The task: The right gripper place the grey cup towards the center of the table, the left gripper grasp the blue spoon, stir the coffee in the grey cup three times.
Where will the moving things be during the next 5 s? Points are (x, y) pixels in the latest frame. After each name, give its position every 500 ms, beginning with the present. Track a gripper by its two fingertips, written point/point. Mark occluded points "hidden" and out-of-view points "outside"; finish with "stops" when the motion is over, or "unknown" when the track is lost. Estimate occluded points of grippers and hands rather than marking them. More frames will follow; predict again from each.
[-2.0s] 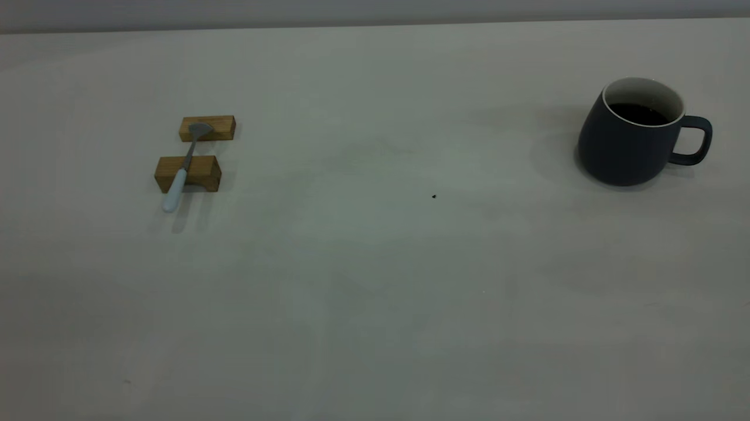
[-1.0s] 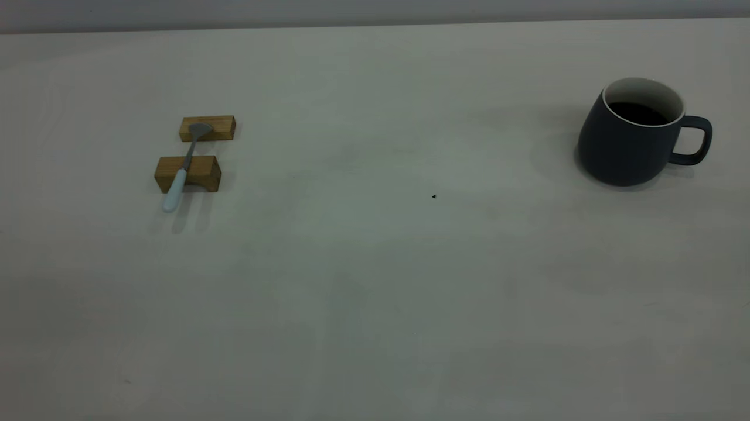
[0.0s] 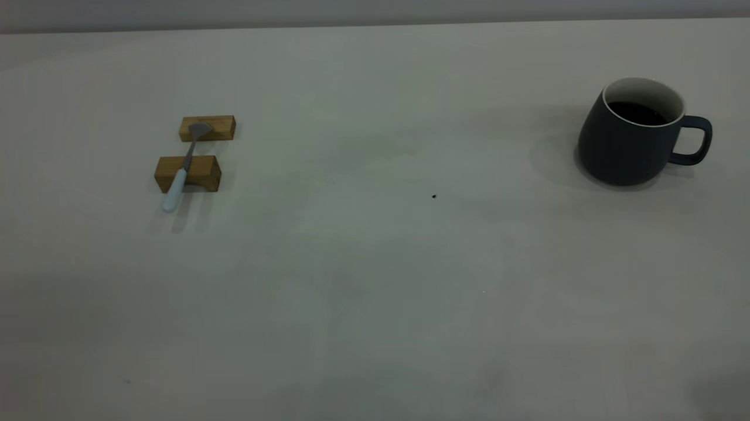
dark grey cup of coffee: (640, 132) (640, 132) (640, 132) (640, 131) (633, 131) (619, 132) (572, 137) (477, 138) (398, 139) stops
robot's right gripper: outside outside (722, 96)/(732, 55) (702, 125)/(707, 87) (686, 153)/(692, 116) (682, 149)/(684, 138) (628, 152)/(629, 141) (518, 144)/(518, 133) (444, 148)/(444, 137) (443, 152)/(444, 138) (443, 157)/(444, 139)

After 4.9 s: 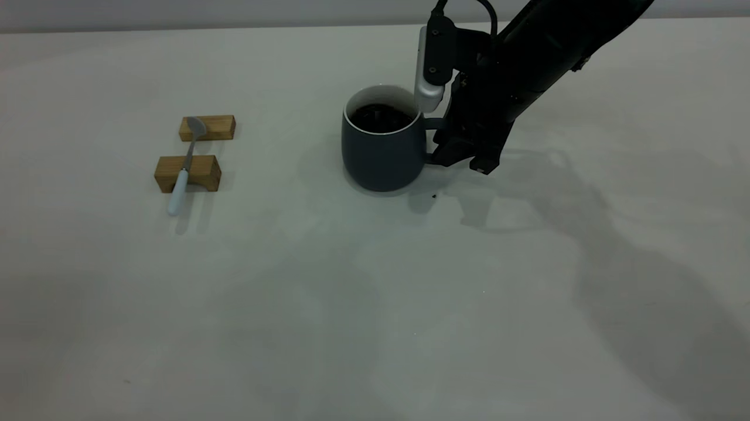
robot's right gripper: (443, 158)/(444, 141) (446, 142)/(455, 109) (468, 105)/(491, 93) outside outside outside outside outside stops

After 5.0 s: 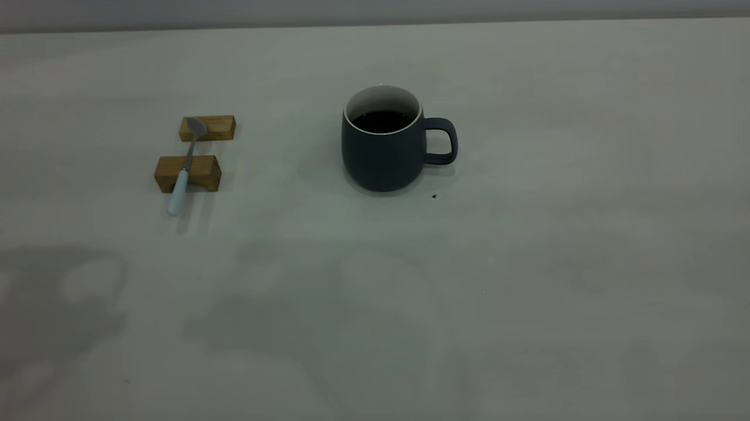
blue-handled spoon: (186, 166) (186, 166) (186, 166) (183, 166) (180, 167) (173, 165) (206, 53) (266, 46) (327, 39) (387, 32) (401, 70)
robot's left gripper: outside (72, 151)/(131, 145) (133, 178)/(184, 174) (152, 196)/(201, 194) (166, 199)/(198, 197) (172, 201)/(183, 200) (208, 86)/(220, 79) outside outside outside (439, 26)/(436, 20)

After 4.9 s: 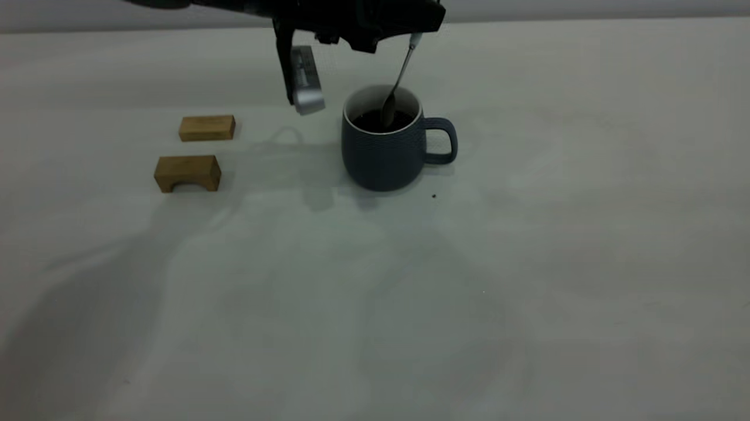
blue-handled spoon: (403, 69) (393, 75) (415, 85) (410, 88) (399, 81) (389, 95) (404, 87) (401, 92) (395, 107) stops
robot's left gripper: (439, 19)/(436, 13) (419, 44)/(416, 38) (439, 50)/(436, 44) (431, 66)/(429, 60) (422, 49)/(419, 44) (424, 71)/(423, 65) (422, 52)/(420, 46) (427, 65)/(424, 59) (418, 83)/(416, 77) (422, 83)/(418, 68) (374, 0)/outside

